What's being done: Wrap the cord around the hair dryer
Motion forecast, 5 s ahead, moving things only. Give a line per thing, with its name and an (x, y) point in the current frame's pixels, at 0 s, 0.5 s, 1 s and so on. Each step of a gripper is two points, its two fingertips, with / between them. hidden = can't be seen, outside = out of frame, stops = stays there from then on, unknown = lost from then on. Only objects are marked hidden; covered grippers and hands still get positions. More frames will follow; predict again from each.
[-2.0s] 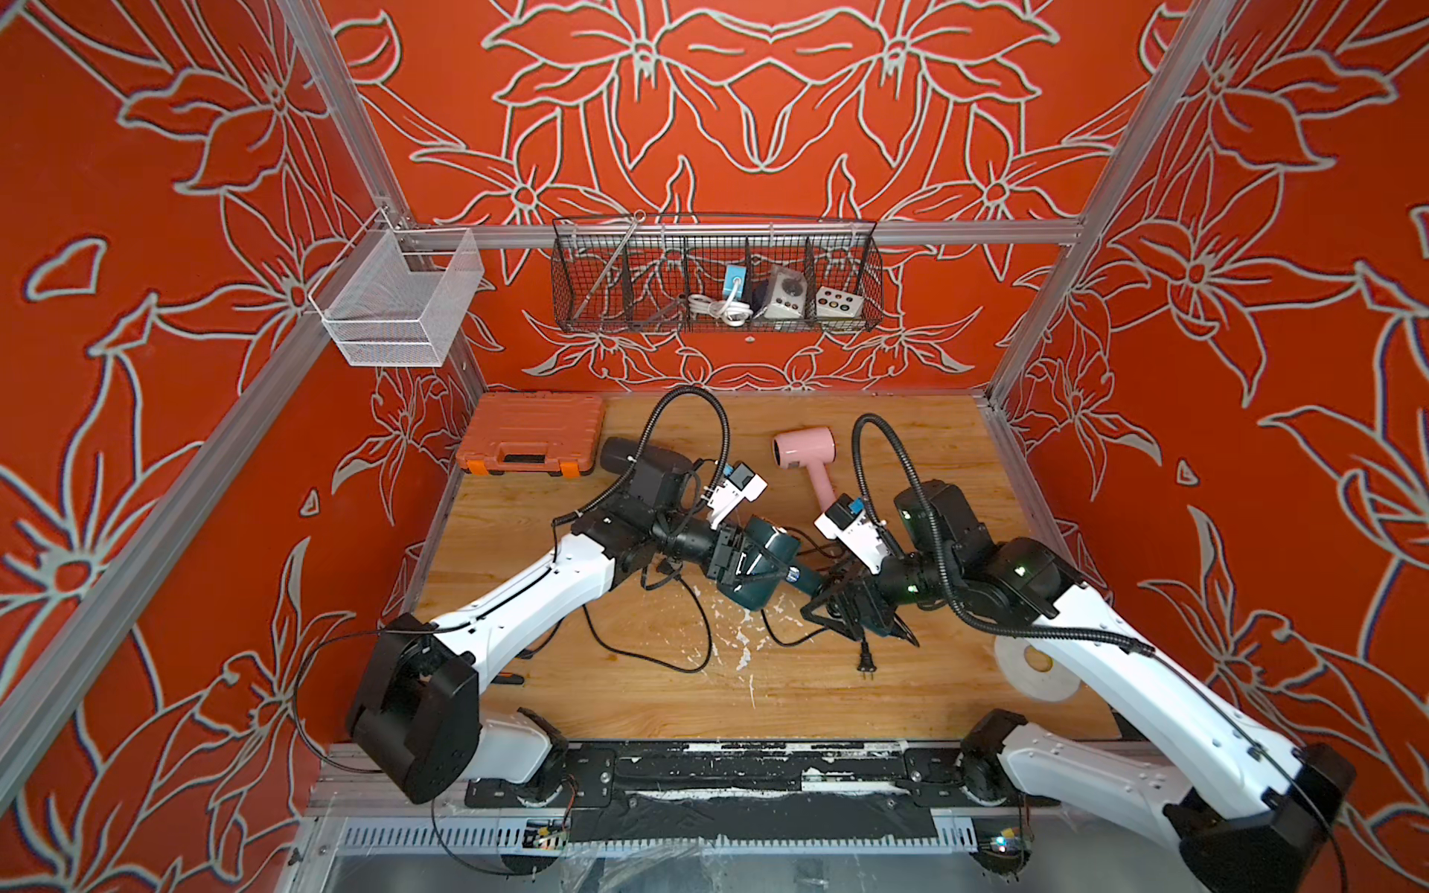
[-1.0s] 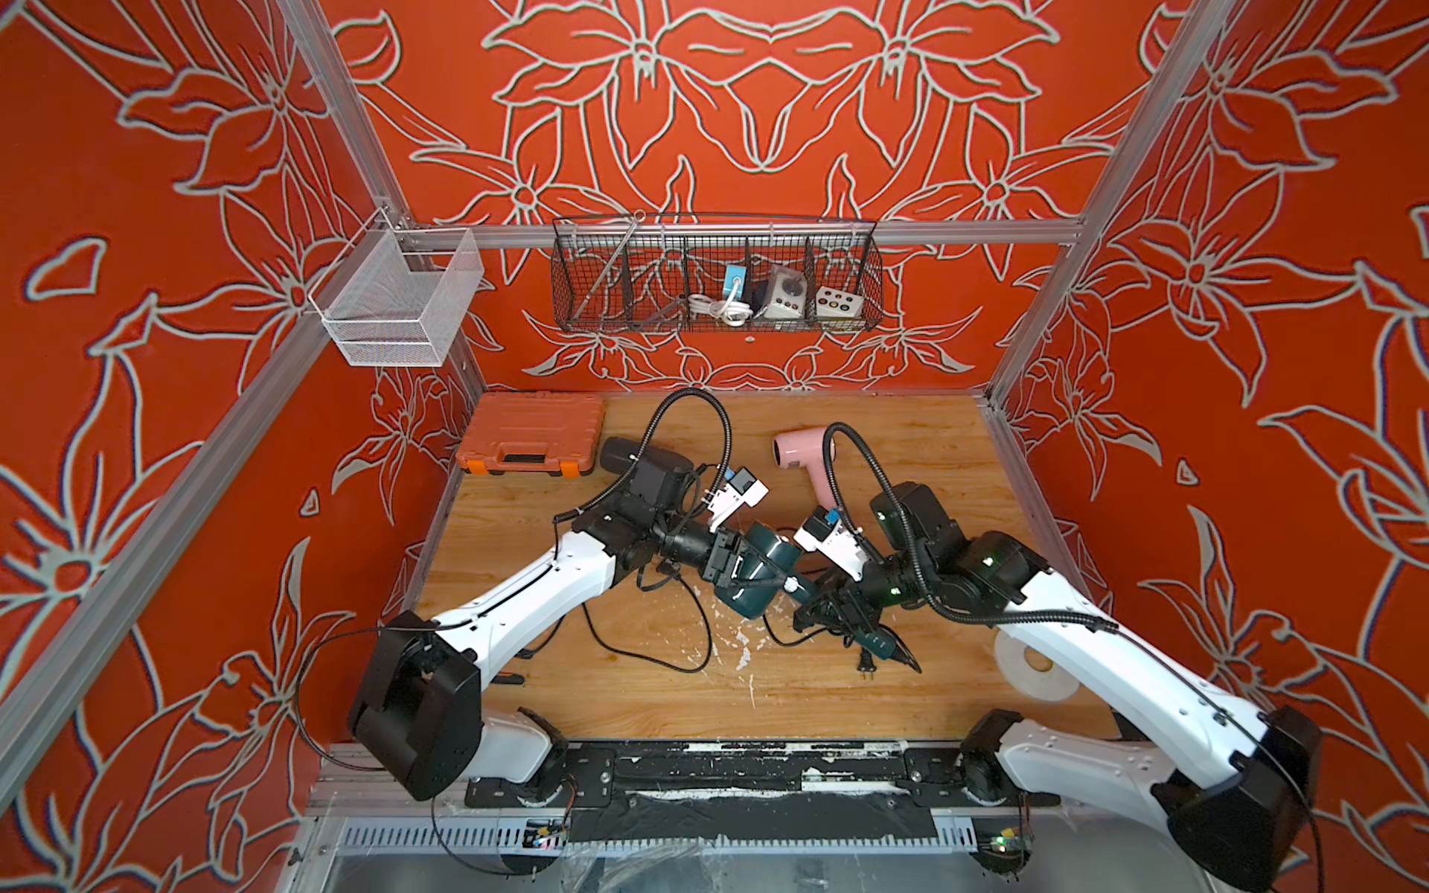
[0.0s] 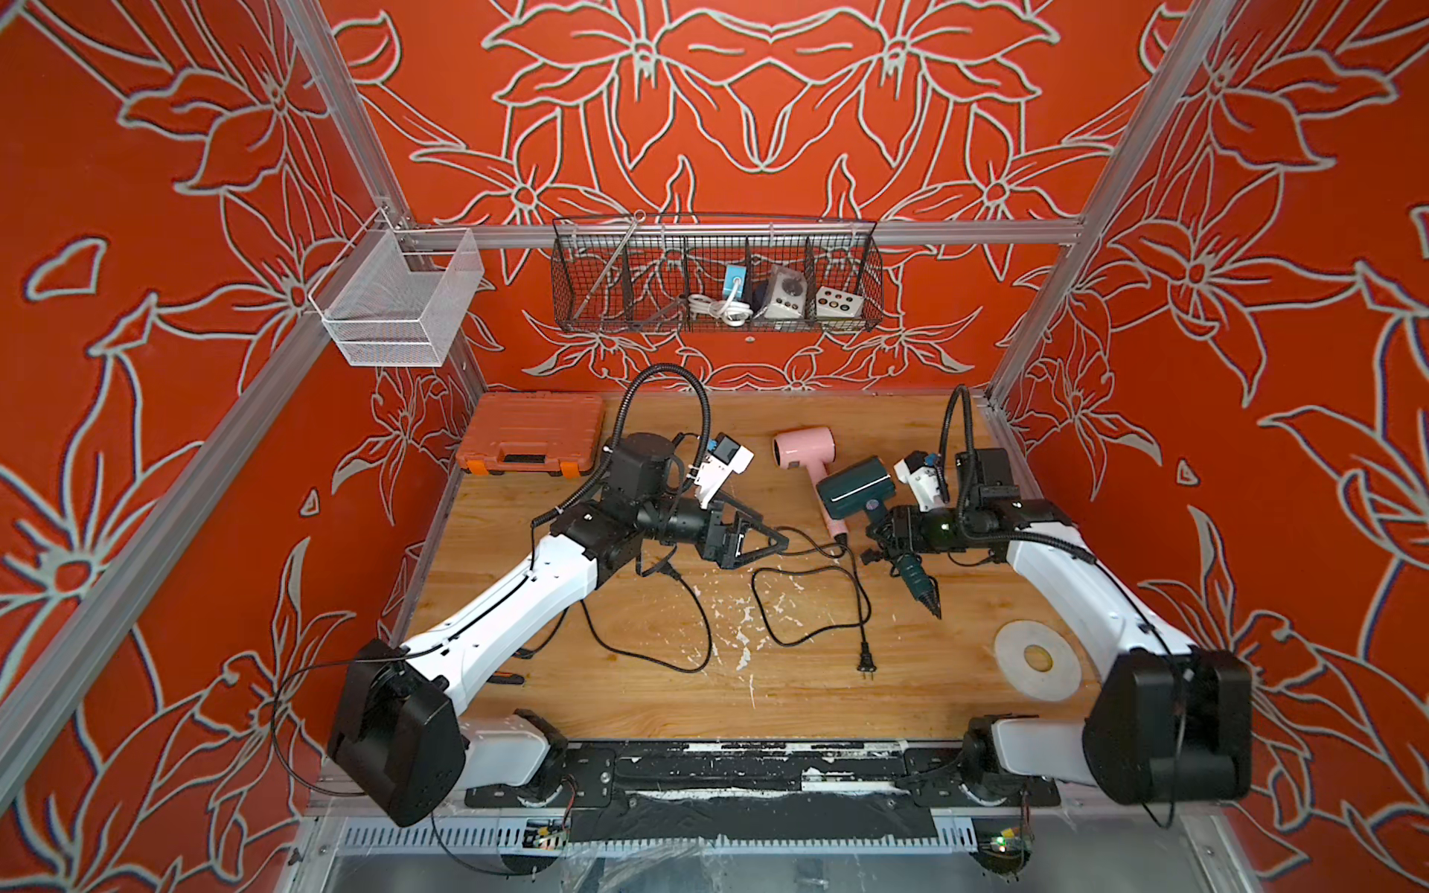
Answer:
dark green hair dryer: (880, 516) (895, 520) (910, 525) (922, 529) stops
black power cord with plug: (815, 596) (815, 596) (815, 596) (815, 596) (815, 596) (815, 596) (815, 596) (819, 597) (831, 594) (848, 589) (858, 590)
robot's left gripper: (762, 519)/(785, 543) (757, 530)/(780, 553) (757, 532)/(780, 556) (757, 532)/(779, 556) (732, 530)/(763, 550) (700, 534)/(738, 550) (695, 534)/(733, 549) (695, 535)/(733, 548) (693, 531)/(731, 544) (688, 516)/(727, 528) (689, 479)/(722, 490)
robot's right gripper: (868, 532)/(886, 533) (907, 522)/(922, 532) (913, 530)/(937, 541) (920, 526)/(961, 540) (883, 512)/(930, 514) (817, 506)/(862, 494) (807, 509)/(845, 498) (813, 506)/(829, 501) (818, 506)/(834, 500) (825, 486)/(841, 478) (837, 497)/(850, 479)

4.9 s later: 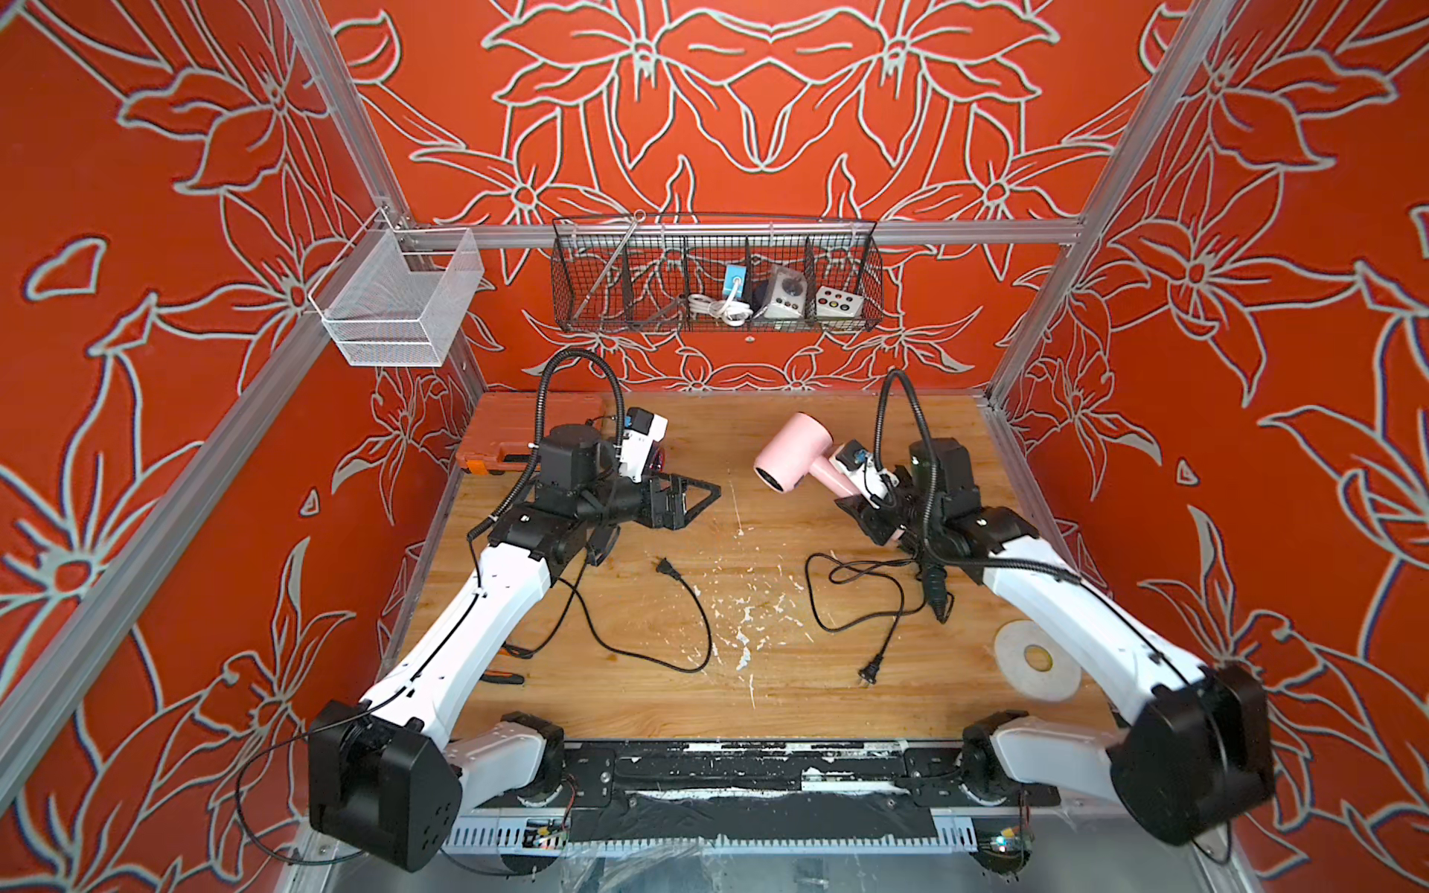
pink hair dryer: (811, 462) (726, 480) (726, 480) (720, 475) (719, 473) (704, 463) (685, 449) (672, 442) (656, 424) (637, 398) (619, 376)
black power cord with plug: (866, 596) (824, 565) (822, 561) (822, 555) (822, 554) (827, 538) (834, 517) (835, 502) (859, 462) (894, 440) (905, 438)
robot's left gripper: (681, 482)/(718, 492) (714, 468)/(732, 488) (732, 482)/(747, 500) (733, 493)/(753, 509) (730, 495)/(751, 507) (702, 472)/(729, 485) (689, 464)/(718, 478) (684, 459)/(713, 474) (675, 452)/(705, 467) (607, 403)/(645, 409) (579, 372)/(620, 373)
robot's right gripper: (837, 501)/(850, 485) (832, 506)/(842, 482) (801, 531)/(806, 505) (792, 523)/(796, 497) (787, 518)/(792, 493) (795, 495)/(815, 452) (851, 493)/(889, 465) (860, 521)/(895, 509) (852, 506)/(854, 506) (955, 438)/(960, 438) (1029, 460)/(1034, 460)

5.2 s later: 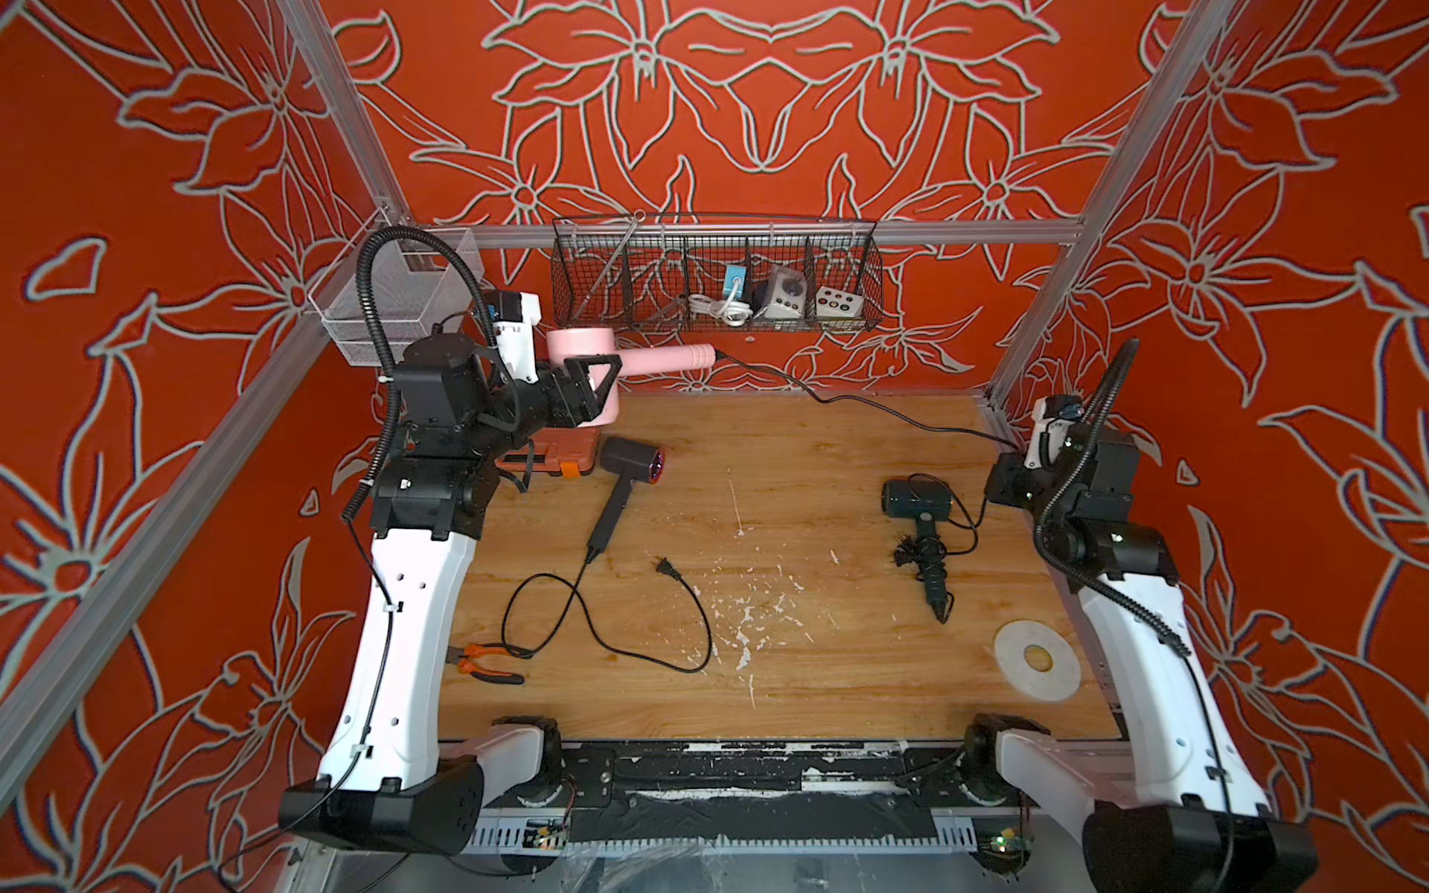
pink hair dryer: (612, 368) (607, 322) (624, 310) (629, 309) (630, 311) (632, 312) (643, 339) (681, 384) (739, 452) (768, 515) (785, 527)
black power cord with plug: (904, 438) (839, 465) (800, 477) (792, 477) (791, 473) (790, 469) (816, 470) (838, 489) (836, 519) (827, 530) (834, 534)
robot's left gripper: (572, 363)/(613, 361) (565, 307)/(606, 308) (578, 298)/(614, 301) (587, 304)/(620, 306) (588, 304)/(620, 306) (587, 303)/(619, 305) (600, 330)/(631, 331) (639, 362)/(665, 363) (710, 431)/(732, 441) (740, 494)/(755, 512) (752, 504)/(757, 528)
robot's right gripper: (1005, 457)/(1009, 458) (894, 544)/(916, 546) (840, 537)/(875, 528) (783, 575)/(808, 546) (761, 535)/(780, 508) (774, 532)/(776, 530) (820, 502)/(822, 499) (861, 499)/(863, 495) (865, 475)/(866, 470) (833, 441)/(834, 436) (835, 422)/(837, 419)

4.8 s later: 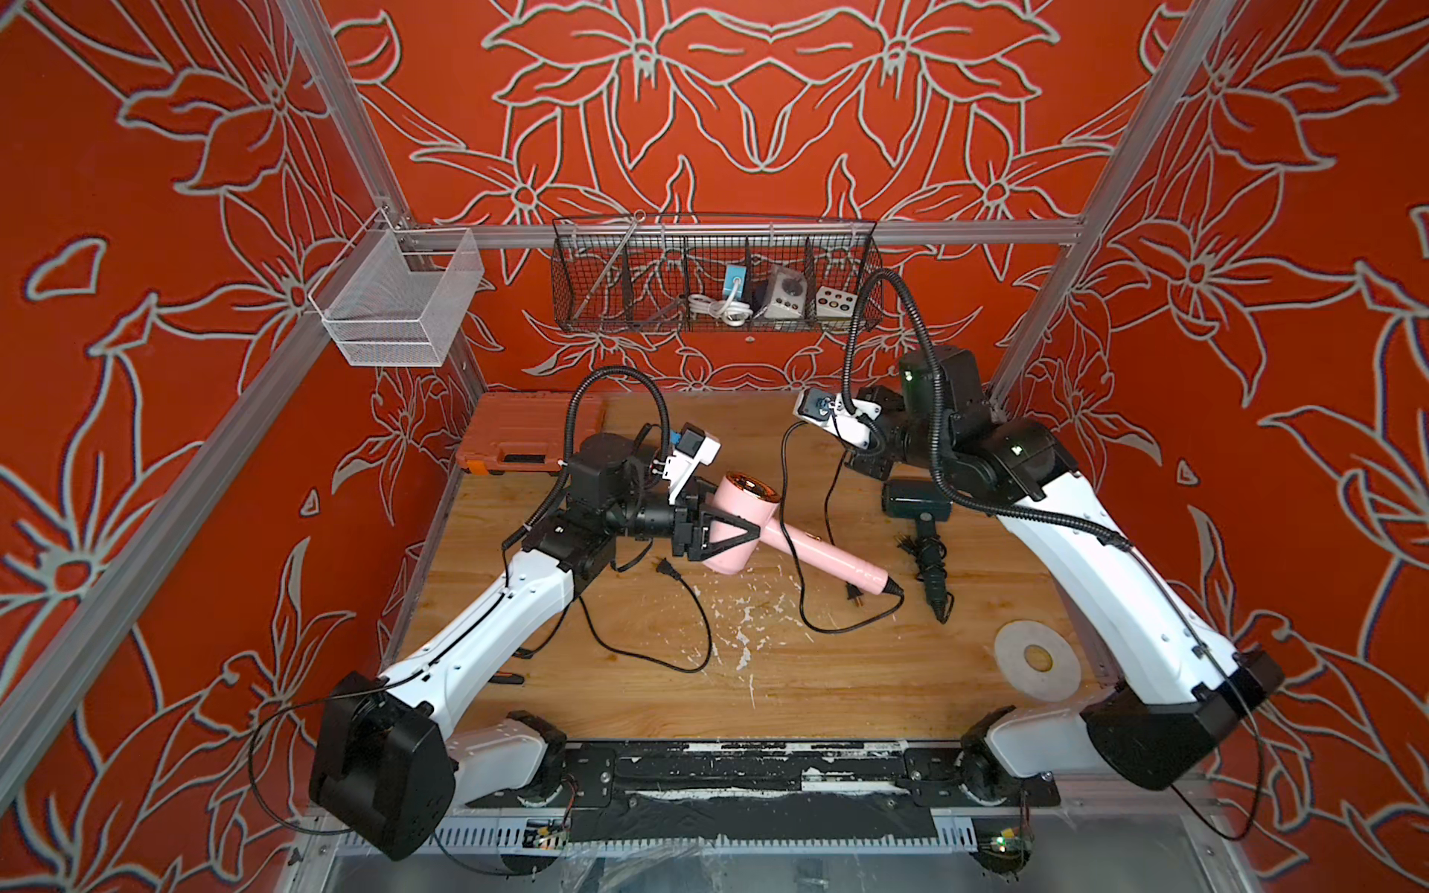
pink hair dryer: (782, 538) (790, 511) (797, 469) (802, 402) (797, 384) (788, 384) (779, 399) (766, 401) (755, 421) (753, 473) (750, 499)
black power cord with plug: (826, 538) (846, 529) (860, 491) (864, 453) (849, 433) (828, 451) (812, 470) (803, 483) (808, 499) (827, 521) (837, 547)
robot's left gripper: (748, 508)/(757, 531) (758, 482)/(759, 506) (764, 440)/(763, 462) (767, 385)/(768, 401) (760, 367)/(768, 384) (752, 369)/(765, 383) (747, 389)/(764, 401) (728, 383)/(746, 391) (723, 414)/(743, 423) (724, 449)/(747, 473) (722, 481)/(742, 507)
robot's right gripper: (828, 426)/(829, 422) (825, 448)/(827, 445) (825, 458)/(828, 456) (832, 460)/(835, 459) (802, 492)/(804, 489) (792, 501)/(794, 498) (782, 509)/(784, 505) (761, 553)/(762, 549) (779, 518)/(780, 513) (801, 451)/(802, 446) (823, 441)/(824, 437)

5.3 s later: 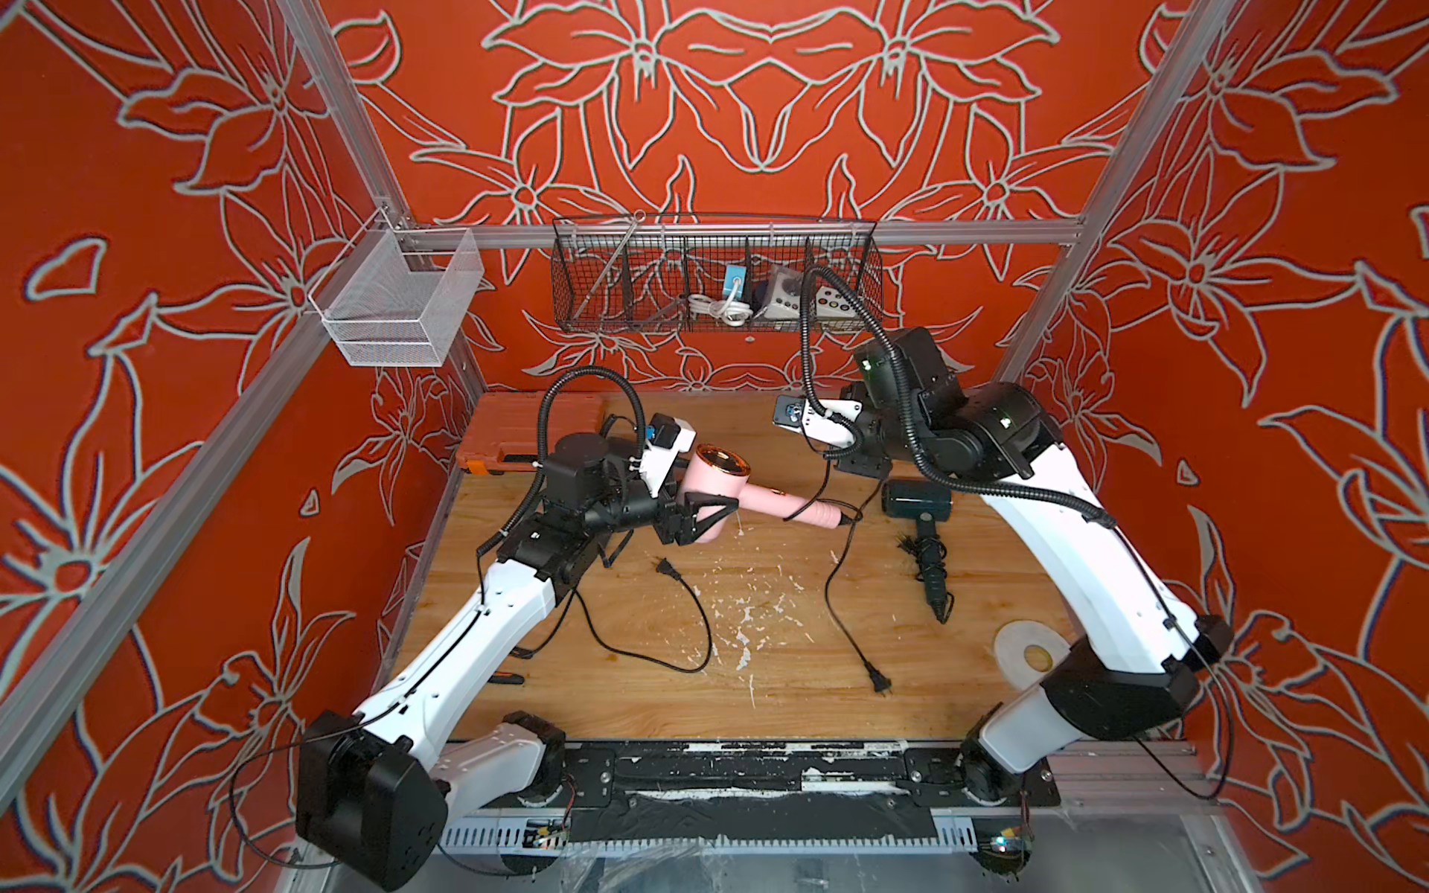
pink hair dryer: (746, 500) (778, 515) (801, 515) (784, 457) (768, 399) (749, 353) (723, 356) (712, 384) (722, 453) (736, 472) (753, 457)
black power cord with plug: (840, 549) (835, 524) (829, 498) (822, 467) (814, 436) (804, 414) (784, 432) (777, 455) (788, 489) (796, 498) (801, 490)
robot's left gripper: (712, 472)/(735, 502) (723, 451)/(742, 484) (780, 500)/(788, 529) (786, 481)/(785, 512) (763, 401)/(768, 423) (701, 334)/(715, 346) (667, 335)/(684, 342) (684, 363)/(709, 371) (706, 446)/(735, 469) (695, 467)/(724, 498) (733, 480)/(750, 515)
robot's right gripper: (830, 431)/(831, 426) (815, 401)/(816, 396) (788, 411)/(788, 406) (825, 407)/(827, 404) (823, 430)/(824, 428) (787, 483)/(787, 481) (785, 512)/(787, 508) (788, 512)/(789, 507) (817, 476)/(818, 471) (822, 435)/(823, 430) (811, 418)/(812, 414)

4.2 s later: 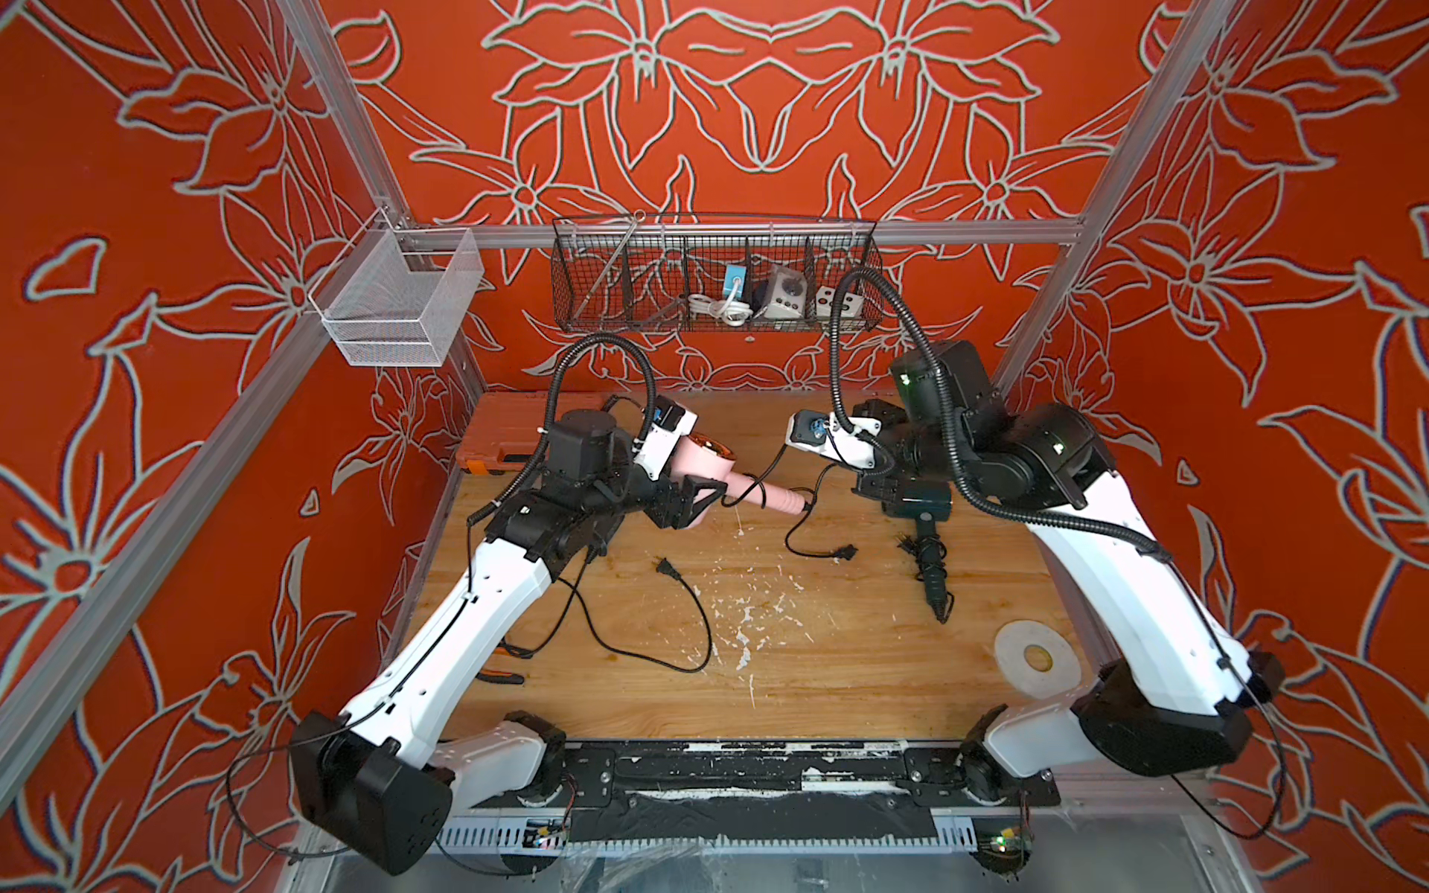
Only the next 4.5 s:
pink hair dryer: (726, 480) (743, 466) (760, 452) (777, 438) (766, 393) (764, 371) (759, 351) (757, 346) (729, 346) (701, 346)
black power cord with plug: (793, 502) (798, 495) (803, 487) (808, 480) (808, 463) (808, 444) (808, 426) (806, 426) (801, 438) (795, 449)
robot's left gripper: (693, 459)/(723, 486) (715, 487)/(738, 520) (732, 453)/(747, 485) (740, 410)/(753, 432) (730, 373)/(742, 393) (713, 338)/(726, 361) (707, 321)/(720, 344) (702, 316)/(716, 337) (652, 295)/(674, 298) (659, 332)/(687, 331)
robot's right gripper: (825, 456)/(826, 451) (819, 425)/(820, 420) (805, 435)/(807, 432) (786, 436)/(789, 428) (788, 451)/(795, 437) (787, 453)/(798, 435) (778, 475)/(789, 464) (765, 485)/(766, 484) (762, 520)/(763, 518) (802, 531)/(804, 528)

